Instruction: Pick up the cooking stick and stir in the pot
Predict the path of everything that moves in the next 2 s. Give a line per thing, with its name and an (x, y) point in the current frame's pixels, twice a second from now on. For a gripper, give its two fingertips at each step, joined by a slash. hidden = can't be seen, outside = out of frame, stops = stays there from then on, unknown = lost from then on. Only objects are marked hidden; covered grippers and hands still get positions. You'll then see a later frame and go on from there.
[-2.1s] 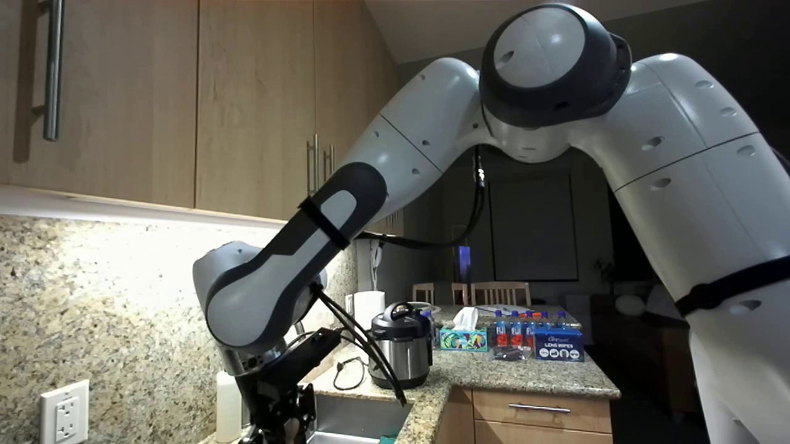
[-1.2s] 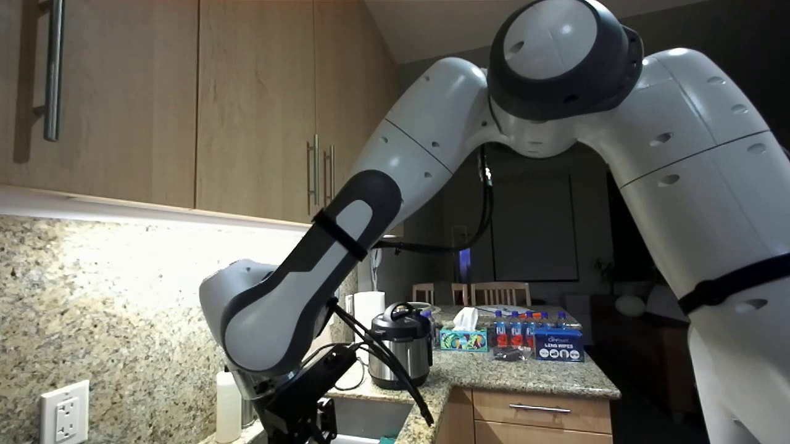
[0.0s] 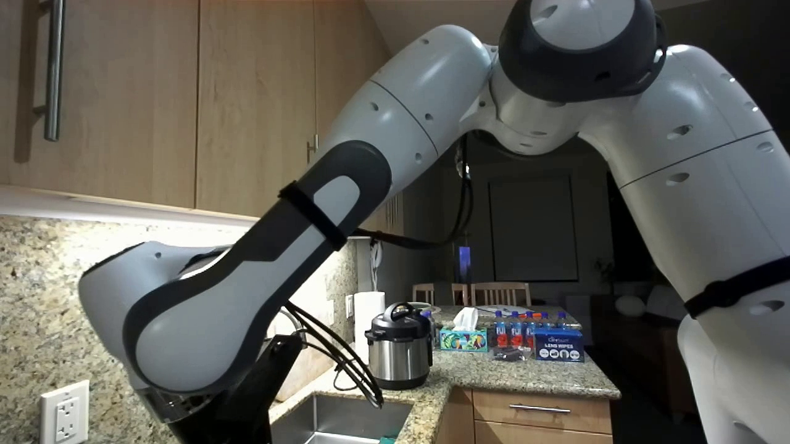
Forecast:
gripper: outside outside (242, 441)/outside (276, 426)/outside (328, 433)/outside

